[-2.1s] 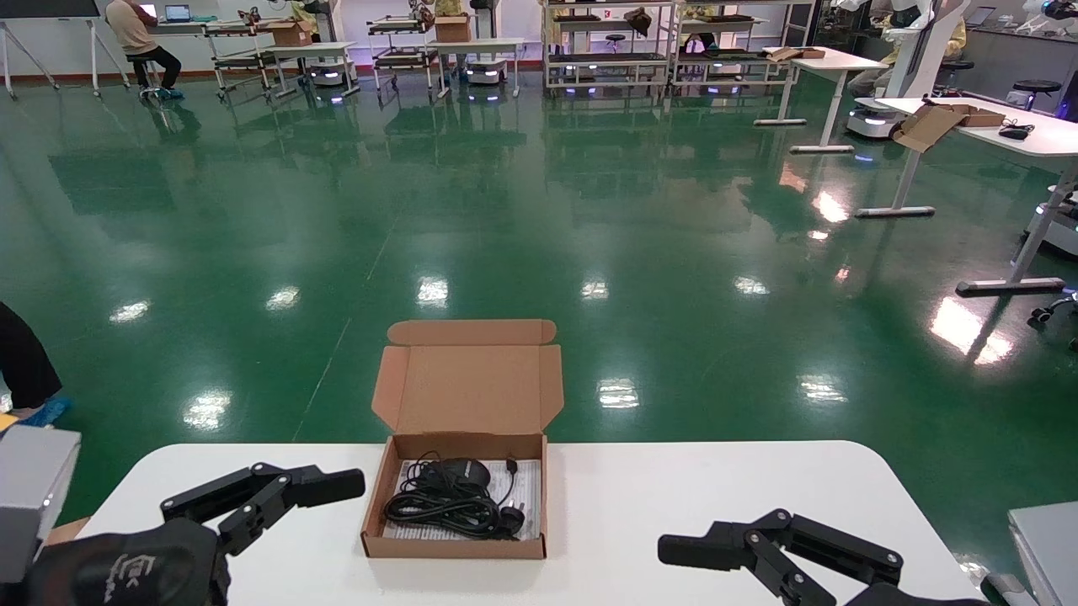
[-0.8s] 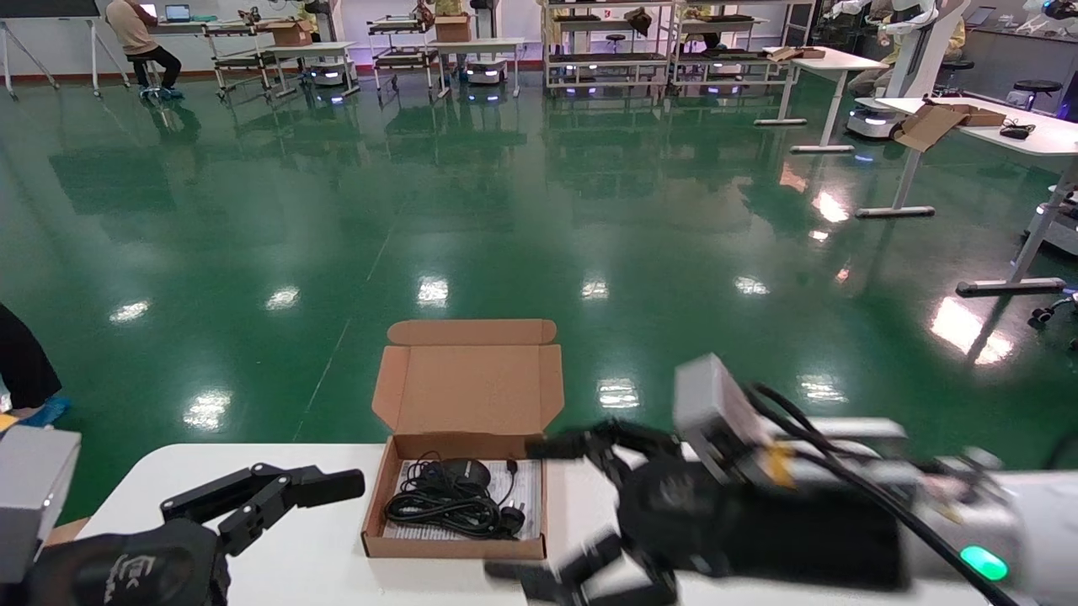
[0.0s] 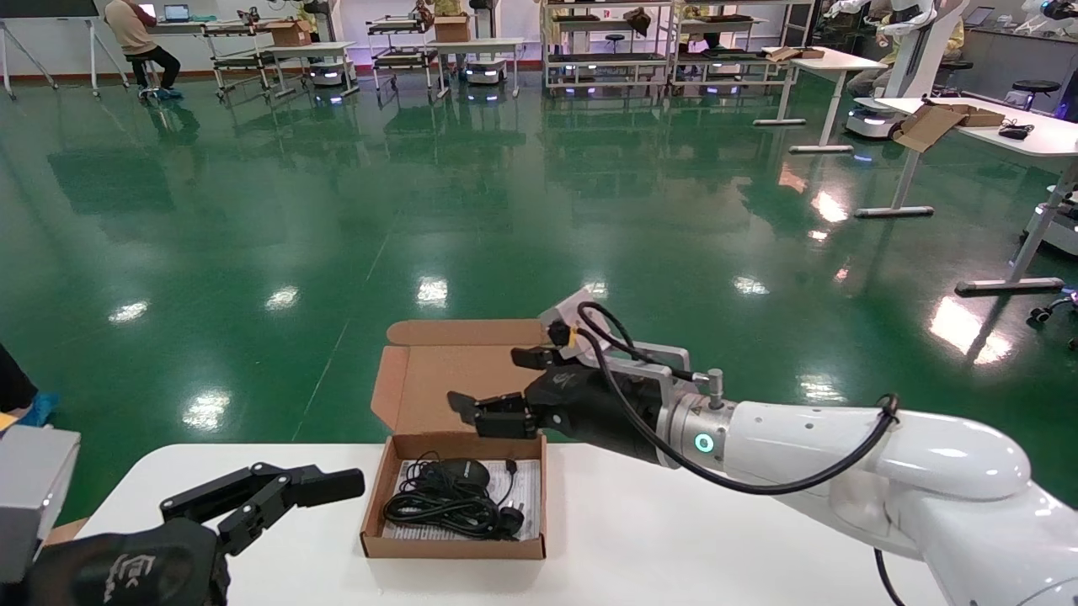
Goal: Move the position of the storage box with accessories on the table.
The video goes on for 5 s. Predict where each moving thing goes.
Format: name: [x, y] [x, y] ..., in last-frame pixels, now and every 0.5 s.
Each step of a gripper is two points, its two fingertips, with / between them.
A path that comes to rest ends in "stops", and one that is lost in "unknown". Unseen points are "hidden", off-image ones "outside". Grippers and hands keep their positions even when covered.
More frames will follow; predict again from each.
open cardboard box with accessories: [461, 443] [461, 443] [461, 443] [461, 443] [461, 443] [461, 443] [461, 443] [461, 443] [452, 451] [436, 465] [516, 405]
robot's right gripper: [457, 415]/[505, 374] [495, 421]/[545, 391] [509, 464]/[560, 439] [514, 499]/[565, 478] [515, 516]/[567, 498] [527, 522]/[580, 507] [526, 517]/[577, 503] [523, 514]/[562, 504] [533, 522]/[550, 517] [545, 529]/[550, 528] [552, 477]/[555, 476]

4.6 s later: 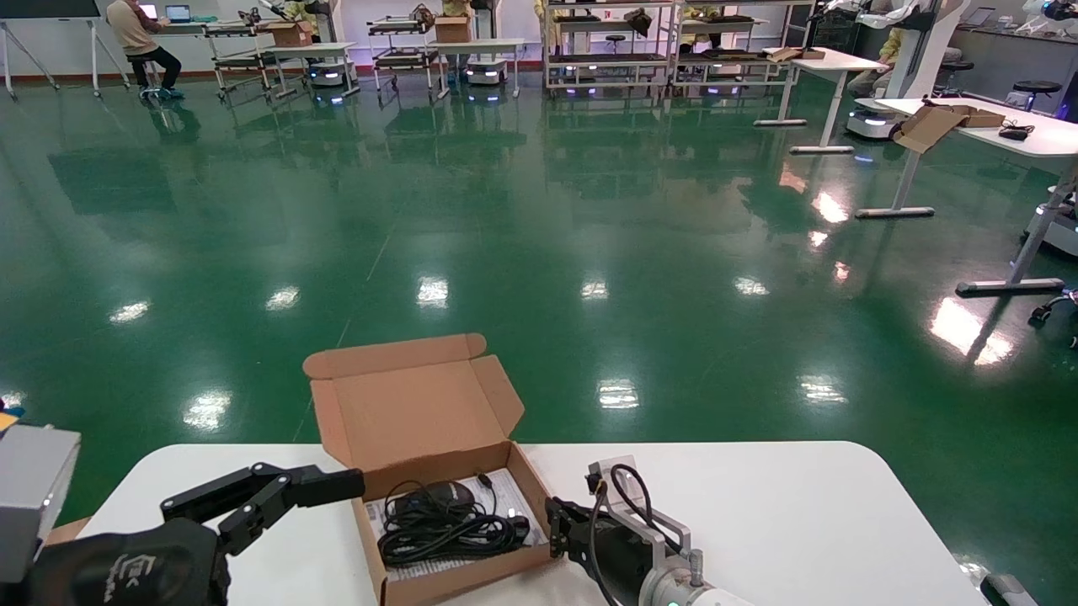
open cardboard box with accessories: [433, 468] [536, 389] [640, 310] [731, 262] [776, 333] [820, 405] [827, 433] [825, 449] [826, 459] [829, 462] [832, 466]
robot's right gripper: [546, 526]/[550, 525] [559, 456]/[562, 455] [662, 328]/[665, 327] [886, 287]/[890, 287] [983, 408]/[987, 407] [974, 463]/[978, 463] [963, 501]/[966, 501] [958, 528]/[962, 528] [962, 527]/[966, 527] [960, 523]/[966, 523] [947, 505]/[969, 503]

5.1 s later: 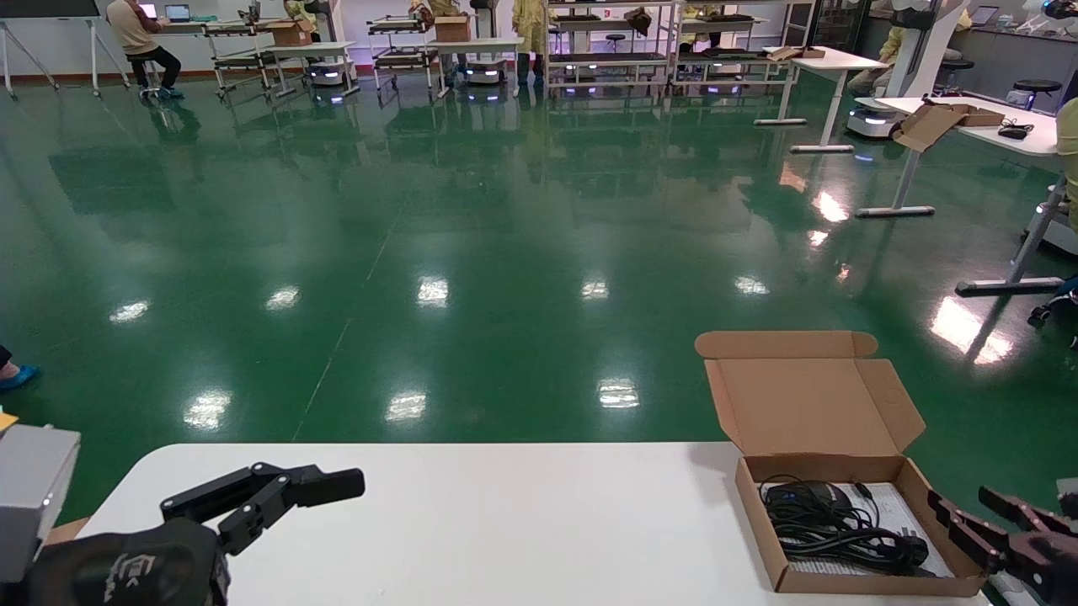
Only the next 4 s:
robot's right gripper: [943, 497]/[970, 494] [913, 458]/[963, 446] [870, 434]/[921, 409] [826, 435]/[870, 405] [759, 454]/[791, 407] [713, 525]/[732, 442] outside/[690, 535] outside outside

